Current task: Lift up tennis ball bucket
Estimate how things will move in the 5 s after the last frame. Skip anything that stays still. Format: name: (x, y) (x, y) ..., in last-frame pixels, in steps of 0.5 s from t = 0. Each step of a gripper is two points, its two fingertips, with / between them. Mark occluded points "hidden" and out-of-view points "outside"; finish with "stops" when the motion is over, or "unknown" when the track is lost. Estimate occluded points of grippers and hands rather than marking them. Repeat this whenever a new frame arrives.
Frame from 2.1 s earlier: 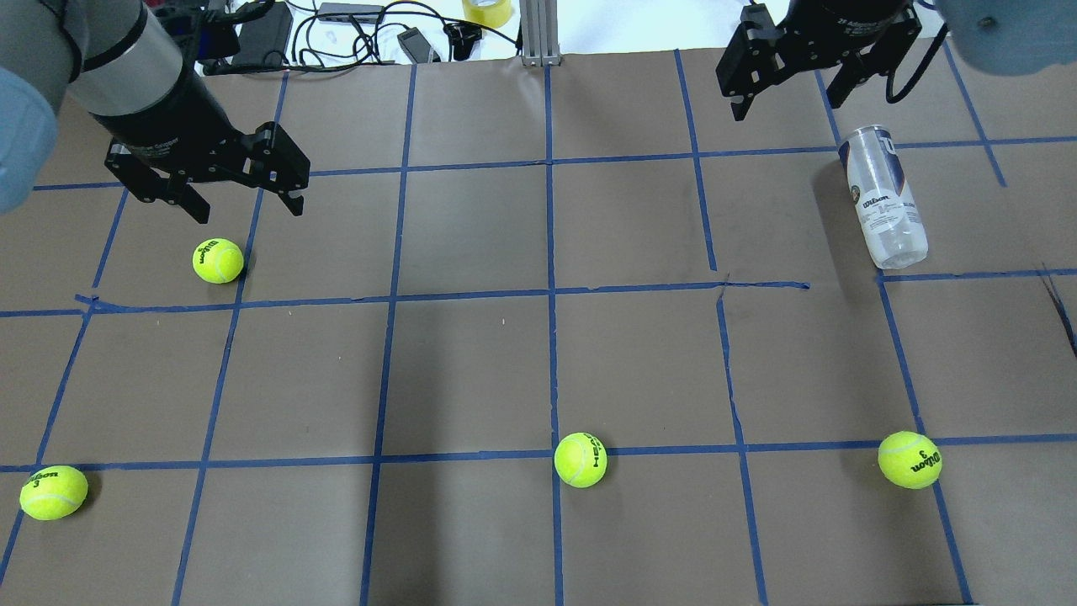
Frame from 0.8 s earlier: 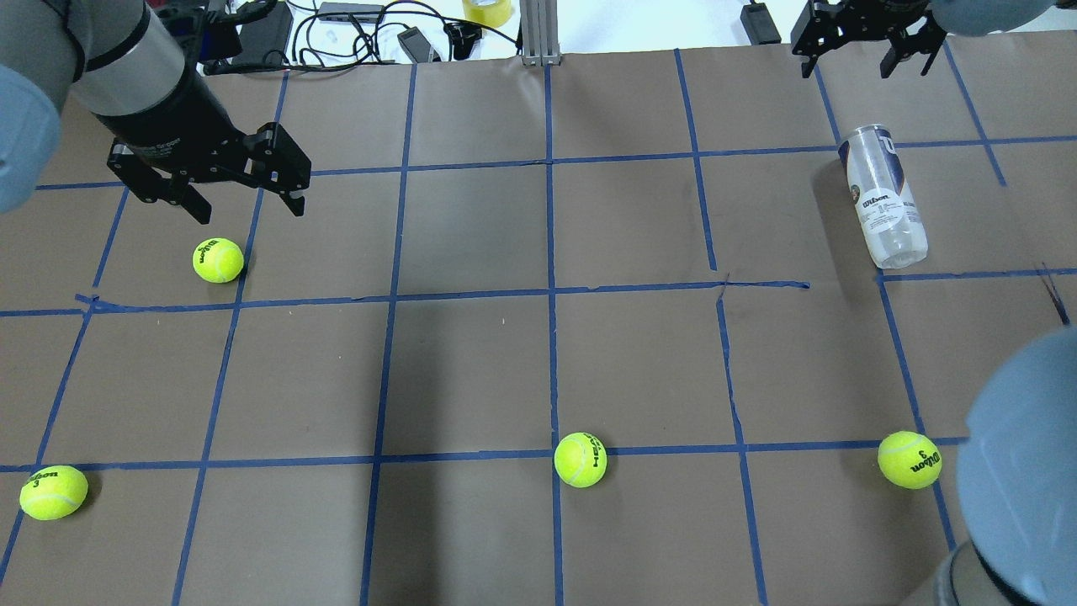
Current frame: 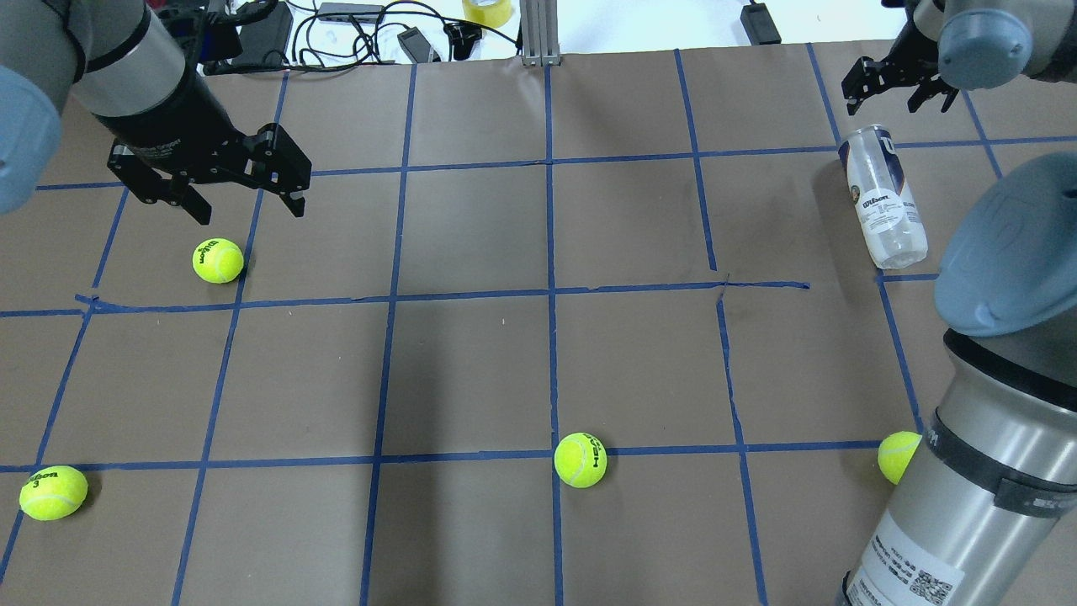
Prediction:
clear tennis ball can: (883, 197) (883, 197) (883, 198) (863, 182) (776, 175) (653, 197) (605, 210) (590, 249) (572, 264) stops
robot's left gripper: (212, 217)/(297, 209) (211, 218)/(297, 210) (211, 218)/(297, 210) (211, 218)/(297, 210) (211, 218)/(297, 210) (209, 217)/(295, 209) (182, 205)/(269, 199) (179, 206)/(266, 199) (180, 208)/(266, 201) (178, 205)/(264, 198) (174, 206)/(257, 196)
robot's right gripper: (855, 107)/(911, 105) (838, 140)/(891, 137) (835, 156)/(884, 152) (836, 135)/(879, 130) (712, 131)/(752, 113) (564, 189)/(588, 154) (530, 242)/(534, 200) (526, 280)/(525, 239) (496, 287)/(503, 236) (518, 249)/(529, 197) (631, 164)/(663, 115)

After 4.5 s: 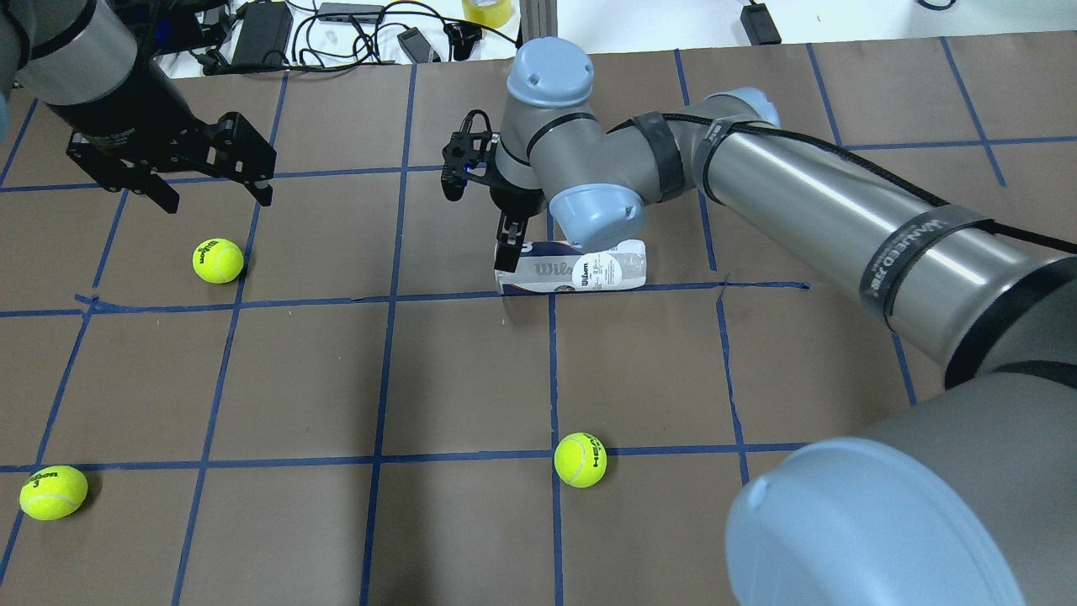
clear tennis ball can: (570, 266) (570, 266) (570, 266) (570, 266) (570, 266) (570, 266) (564, 253) (556, 237) (530, 194) (451, 125) (403, 121)
robot's left gripper: (178, 205)/(264, 198) (175, 206)/(258, 195) (271, 187)/(336, 165) (380, 212)/(433, 185) (438, 248)/(487, 224) (476, 264)/(523, 242) (490, 265)/(535, 244) (516, 257)/(540, 242) (513, 160)/(516, 158) (434, 61)/(437, 59) (408, 75)/(411, 75)
robot's right gripper: (526, 242)/(538, 190) (639, 159)/(673, 110) (697, 121)/(761, 82) (746, 112)/(826, 83) (780, 110)/(867, 83) (776, 113)/(868, 98) (769, 114)/(867, 111) (768, 119)/(867, 119) stops

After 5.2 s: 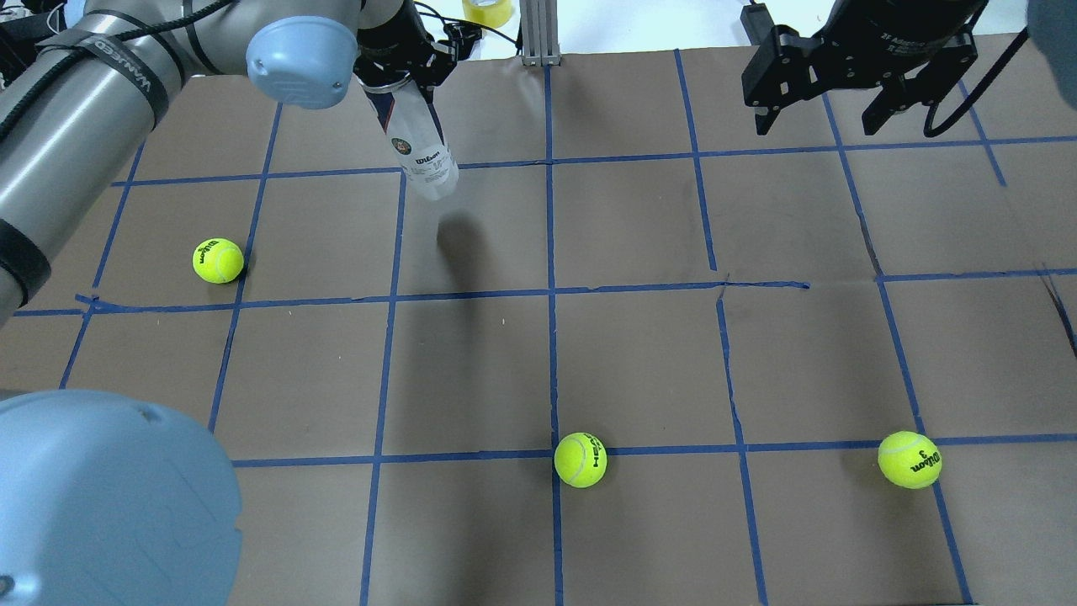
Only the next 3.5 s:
clear tennis ball can: (414, 138) (437, 165) (444, 180) stops
robot's left gripper: (422, 94)/(425, 94) (448, 124)/(451, 124) (457, 142)/(460, 142) (458, 145)/(469, 145) (429, 125)/(488, 127) (349, 93)/(429, 99) (232, 118)/(320, 115) (218, 169)/(308, 162)

